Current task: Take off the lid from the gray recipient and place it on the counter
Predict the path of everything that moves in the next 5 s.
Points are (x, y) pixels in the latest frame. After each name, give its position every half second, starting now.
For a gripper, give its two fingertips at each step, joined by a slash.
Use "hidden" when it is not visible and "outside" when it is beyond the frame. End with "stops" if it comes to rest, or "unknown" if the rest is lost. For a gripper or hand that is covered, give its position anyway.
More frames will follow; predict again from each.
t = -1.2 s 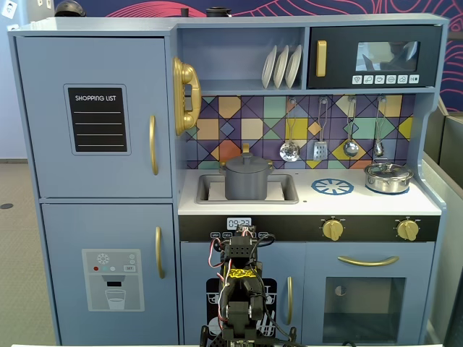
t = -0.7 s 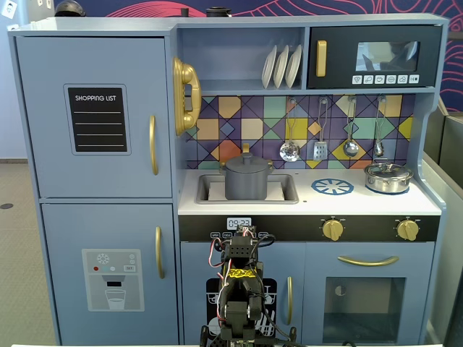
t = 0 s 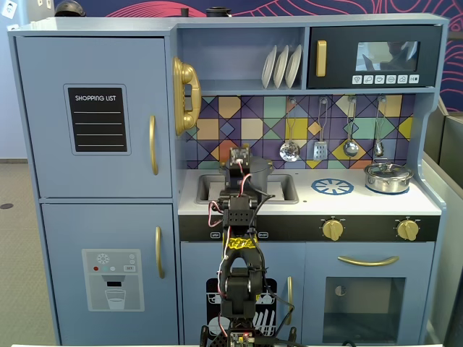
gray round lid: (247, 164) (247, 164) (247, 164) (247, 164) (247, 162) (256, 157) (292, 153) (315, 169) (322, 190) (325, 197) (325, 197)
black robot gripper: (239, 178)/(244, 178) (241, 163)/(252, 163) (242, 161)/(257, 161) (243, 159)/(257, 159) (244, 157)/(251, 157) (252, 152)/(260, 152) (287, 147)/(295, 148) (311, 163)/(319, 165) (318, 182)/(326, 184) (321, 189)/(329, 190) (323, 190)/(334, 192)

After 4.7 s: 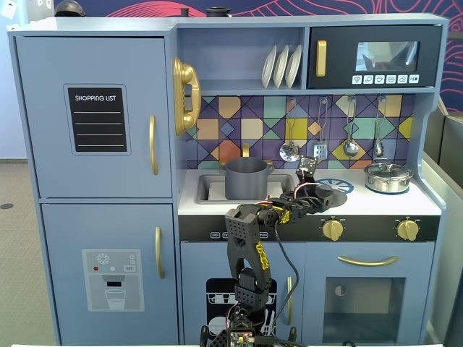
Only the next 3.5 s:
black robot gripper: (322, 189)/(329, 190) (323, 191)/(338, 194) (297, 182)/(310, 185) (271, 173)/(282, 176) (242, 203)/(247, 203) (240, 247)/(245, 247) (239, 252)/(243, 252) (239, 252)/(243, 252)

